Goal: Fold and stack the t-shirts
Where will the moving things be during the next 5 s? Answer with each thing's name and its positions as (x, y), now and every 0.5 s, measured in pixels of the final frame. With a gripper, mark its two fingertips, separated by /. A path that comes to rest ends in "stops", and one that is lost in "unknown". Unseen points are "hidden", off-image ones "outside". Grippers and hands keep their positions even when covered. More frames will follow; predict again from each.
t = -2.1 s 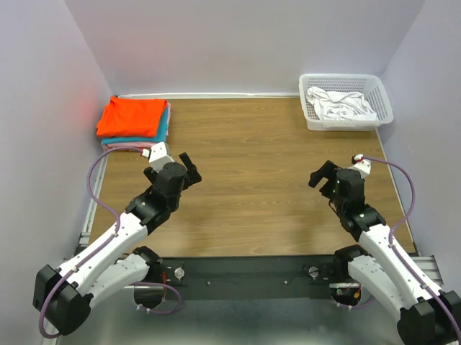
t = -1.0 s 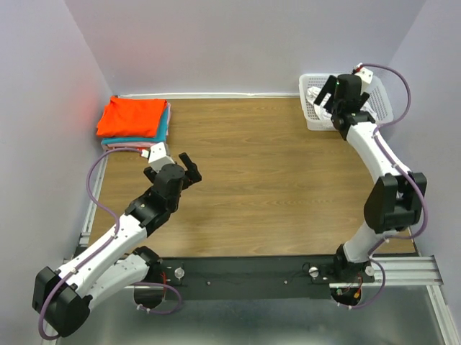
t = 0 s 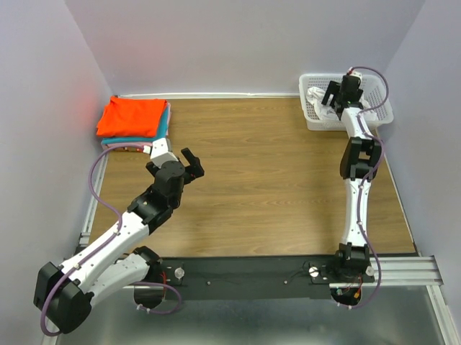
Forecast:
white t-shirt: (340, 105) (337, 103) (316, 94) (262, 82) (249, 156) (251, 181) (251, 181) (251, 181) (248, 170) (236, 143) (228, 123)
robot's left gripper: (174, 166)/(197, 158) (173, 167)/(195, 158) (173, 166)/(196, 158) (173, 167)/(193, 160) (171, 185)/(189, 173) (181, 200)/(201, 189) (185, 203)/(203, 194) (194, 195)/(200, 192) (197, 185)/(197, 185) (184, 130)/(184, 130) (155, 107)/(155, 107)
robot's right gripper: (326, 101)/(344, 106) (334, 103)/(334, 103) (345, 53)/(345, 53) (284, 16)/(284, 16) (284, 108)/(288, 109) (282, 155)/(304, 159) (255, 168)/(275, 167) (252, 168)/(269, 167) (263, 159)/(263, 159) (281, 113)/(281, 113) (293, 98)/(293, 98)

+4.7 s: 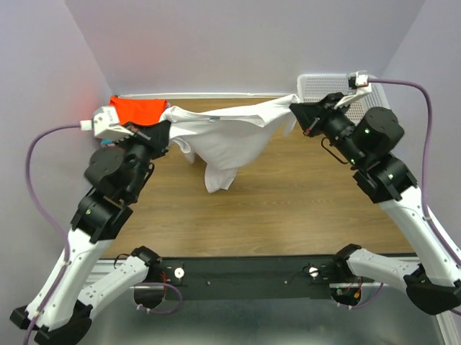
white t-shirt: (227, 135) (229, 114) (234, 66) (241, 126) (247, 158) (254, 165) (254, 165) (254, 165) (254, 165) (253, 165) (251, 168)
robot's left gripper: (167, 120)/(167, 120) (164, 78)/(164, 78) (173, 22)/(173, 22) (195, 148)/(208, 147) (201, 185)/(223, 180) (213, 181)/(236, 177) (194, 214)/(215, 204) (200, 211)/(211, 205) (208, 203)/(208, 203) (199, 219)/(199, 219) (190, 236)/(190, 236)
robot's right gripper: (292, 104)/(292, 104) (288, 72)/(288, 72) (304, 14)/(304, 14) (306, 141)/(307, 142) (304, 166)/(325, 175) (289, 178)/(310, 185) (282, 184)/(303, 190) (282, 184)/(302, 190) (283, 186)/(303, 192) (284, 188)/(305, 194) (284, 192)/(304, 198)

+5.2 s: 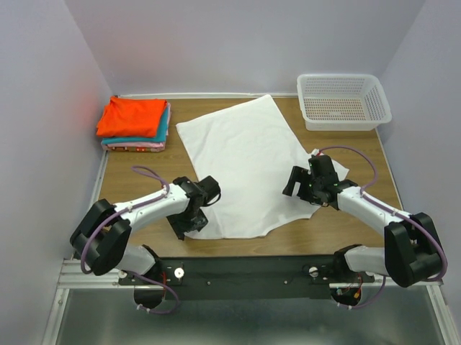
white t-shirt: (251, 170) (251, 170) (251, 170) (249, 169) (246, 181) (251, 179) (251, 181) (250, 183) (250, 183) (246, 173) (245, 169)
robot's left gripper: (182, 239)/(197, 231) (183, 217)/(205, 205) (193, 140)/(214, 131) (194, 149)/(213, 144) (186, 186)/(206, 179) (192, 202)/(213, 193) (187, 226)/(209, 216) (184, 181)/(205, 169) (182, 160)/(202, 153) (181, 142)/(200, 136) (178, 128)/(197, 123)
robot's right gripper: (284, 192)/(304, 198) (284, 190)/(305, 196) (292, 185)/(312, 194) (293, 173)/(314, 181) (282, 159)/(303, 163) (272, 139)/(292, 142) (272, 136)/(292, 138) (271, 137)/(293, 138) (273, 159)/(295, 161) (274, 153)/(295, 154) (274, 146)/(296, 145)

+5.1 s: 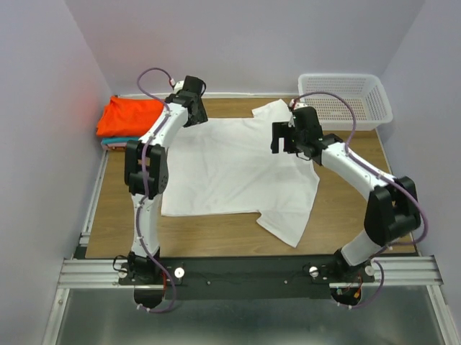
robot's left gripper: (177, 129)/(197, 123) (176, 197)/(198, 189) (176, 208)/(197, 198) (173, 211)/(193, 199) (176, 222)/(195, 207) (186, 214)/(186, 214) (186, 213)/(186, 213) (187, 213)/(187, 213) (187, 213)/(187, 213) (186, 205)/(186, 205) (187, 192)/(187, 192)
robot's right gripper: (271, 147)/(293, 146) (250, 225)/(270, 218) (251, 235)/(271, 228) (255, 239)/(275, 233) (257, 220)/(278, 217) (259, 216)/(281, 214) (265, 230)/(287, 227) (277, 244)/(289, 242) (290, 238)/(290, 238) (289, 213)/(289, 213) (293, 191)/(293, 191)

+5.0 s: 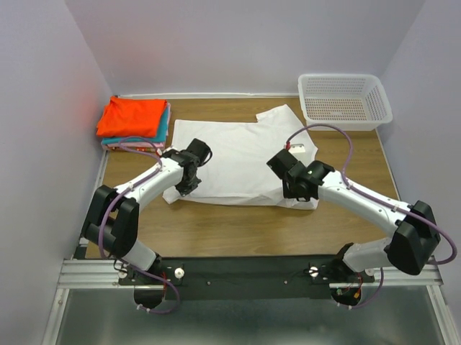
white t-shirt: (246, 162) (243, 157) (244, 154) (245, 154) (245, 153) (245, 153) (244, 152) (243, 149) (243, 149) (242, 145) (241, 145)
robot's left gripper: (187, 192)/(187, 192) (184, 181)/(184, 181) (184, 167)/(184, 167) (189, 156)/(189, 156) (179, 150)/(197, 145) (177, 152)/(198, 146) (176, 175)/(197, 170) (176, 171)/(197, 164) (182, 164)/(203, 158) (179, 169)/(200, 163) (183, 157)/(204, 151)
robot's right gripper: (293, 191)/(293, 191) (291, 175)/(291, 175) (290, 165)/(290, 165) (291, 165)/(291, 165) (285, 158)/(301, 157) (275, 168)/(298, 168) (261, 164)/(283, 164) (258, 143)/(279, 143) (259, 165)/(279, 166) (246, 143)/(265, 143) (267, 160)/(289, 161)

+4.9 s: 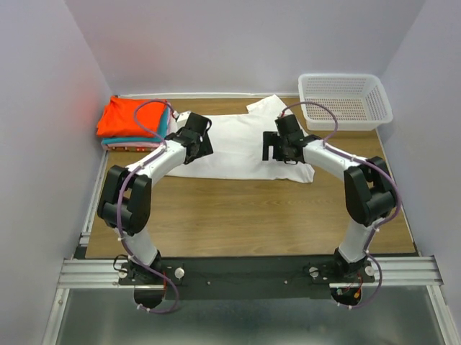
white t-shirt: (241, 144) (242, 145) (247, 166) (249, 180) (250, 183) stops
robot's left gripper: (183, 157)/(204, 151) (182, 173)/(202, 167) (182, 194)/(202, 186) (186, 216)/(206, 206) (167, 183)/(186, 169) (162, 154)/(175, 145) (168, 156)/(172, 153) (170, 155)/(170, 155) stops
robot's right gripper: (264, 158)/(285, 158) (277, 174)/(299, 175) (287, 198)/(310, 201) (291, 210)/(313, 219) (295, 191)/(318, 199) (292, 189)/(315, 195) (291, 189)/(314, 194) (279, 158)/(302, 163) (261, 117)/(282, 119) (266, 122)/(283, 122) (277, 127)/(278, 127)

